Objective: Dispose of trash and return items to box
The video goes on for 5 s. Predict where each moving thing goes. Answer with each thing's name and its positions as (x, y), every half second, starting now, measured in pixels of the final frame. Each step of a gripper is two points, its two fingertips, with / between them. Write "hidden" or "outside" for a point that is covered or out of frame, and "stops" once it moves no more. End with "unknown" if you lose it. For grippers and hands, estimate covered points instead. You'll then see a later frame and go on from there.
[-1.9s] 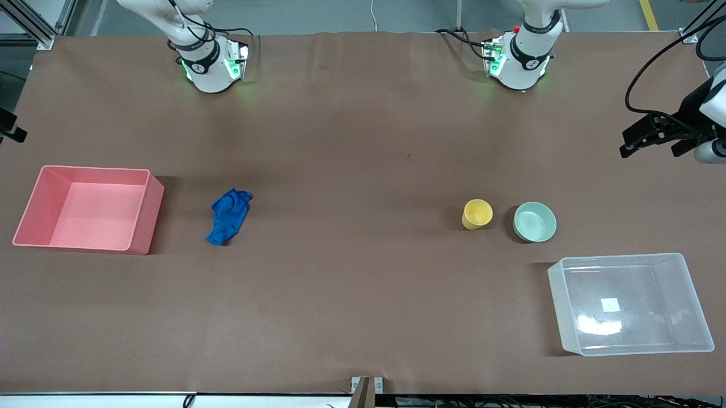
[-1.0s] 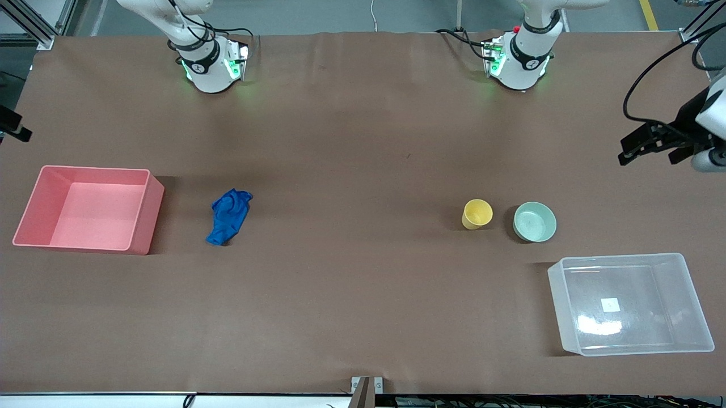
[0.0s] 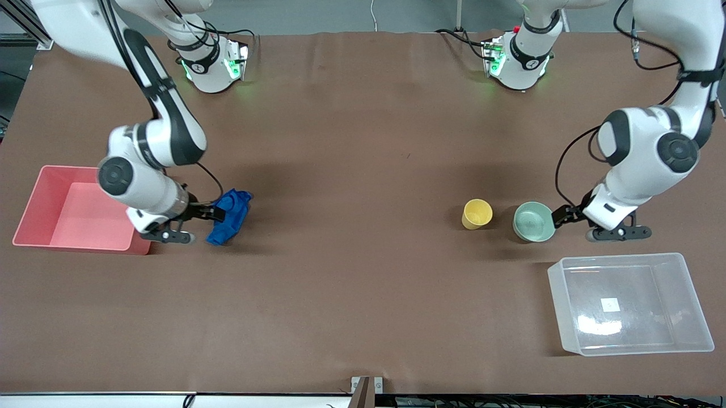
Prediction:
blue cloth: (229, 216) (229, 216) (225, 213) (204, 201) (112, 192) (92, 195) (110, 202) stops
green bowl: (534, 222) (534, 222) (534, 223) (533, 225) (549, 229) (583, 246) (604, 272) (605, 297) (602, 303) (597, 303) (596, 303)
robot's left gripper: (556, 226)/(588, 224) (540, 231)/(568, 230) (535, 226)/(558, 225) (547, 228)/(549, 228) (559, 229)/(561, 229) (605, 246)/(606, 246) (635, 288)/(637, 288) (627, 306)/(628, 306) (617, 304)/(619, 304) (624, 304)/(647, 306) (606, 232)/(647, 239)
robot's right gripper: (191, 216)/(221, 219) (213, 224)/(235, 226) (221, 227)/(224, 227) (197, 211)/(200, 212) (83, 191)/(87, 191) (90, 206)/(93, 205) (94, 213)/(113, 211) (39, 203)/(75, 204) (4, 154)/(47, 159) outside/(27, 134) outside/(30, 137)

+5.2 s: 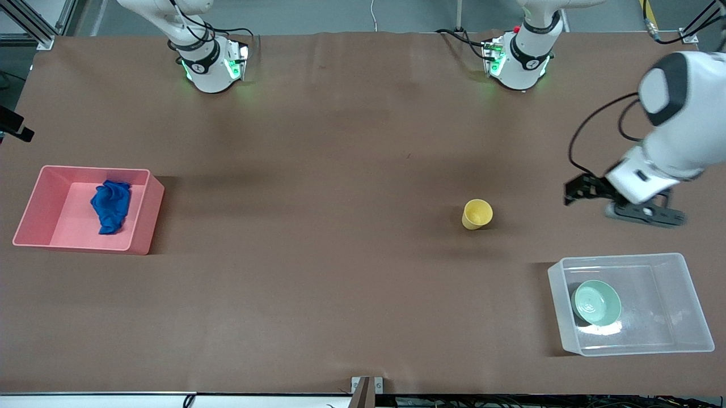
yellow cup: (476, 214) (476, 214) (476, 214) (476, 214) (488, 222) (554, 258) (603, 289) (611, 302) stops
robot's left gripper: (564, 202)/(602, 209) (507, 197)/(538, 204) (483, 214)/(510, 221) (481, 219)/(490, 221) (490, 224)/(491, 225) (572, 263)/(574, 263) (628, 297)/(629, 297) (623, 307)/(625, 307) (628, 309)/(648, 312) (623, 241)/(667, 250) (598, 168)/(646, 176)

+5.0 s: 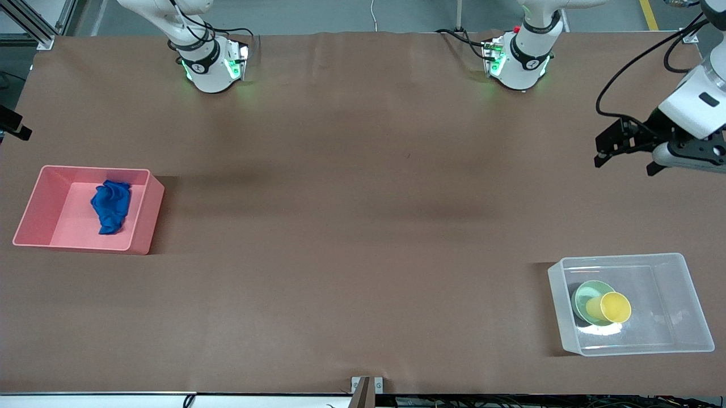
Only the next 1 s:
robot's left gripper: (598, 165)/(645, 173) (595, 154)/(644, 160) (591, 149)/(638, 154)

